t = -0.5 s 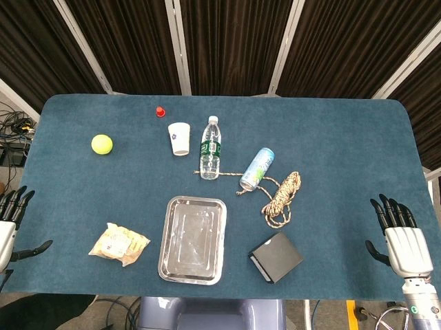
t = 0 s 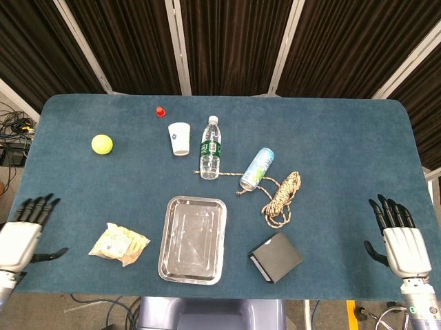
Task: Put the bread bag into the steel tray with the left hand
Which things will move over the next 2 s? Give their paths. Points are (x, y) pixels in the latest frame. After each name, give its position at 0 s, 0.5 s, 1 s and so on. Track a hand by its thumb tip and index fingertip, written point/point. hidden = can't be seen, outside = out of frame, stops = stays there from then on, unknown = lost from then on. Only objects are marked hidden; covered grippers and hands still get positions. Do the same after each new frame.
bread bag: (119, 244) (119, 244) (118, 245) (143, 217) (206, 233)
left robot hand: (68, 249)/(60, 199) (102, 261)/(112, 213) (122, 255)/(121, 228) (147, 228)/(144, 199) (177, 236)/(185, 190)

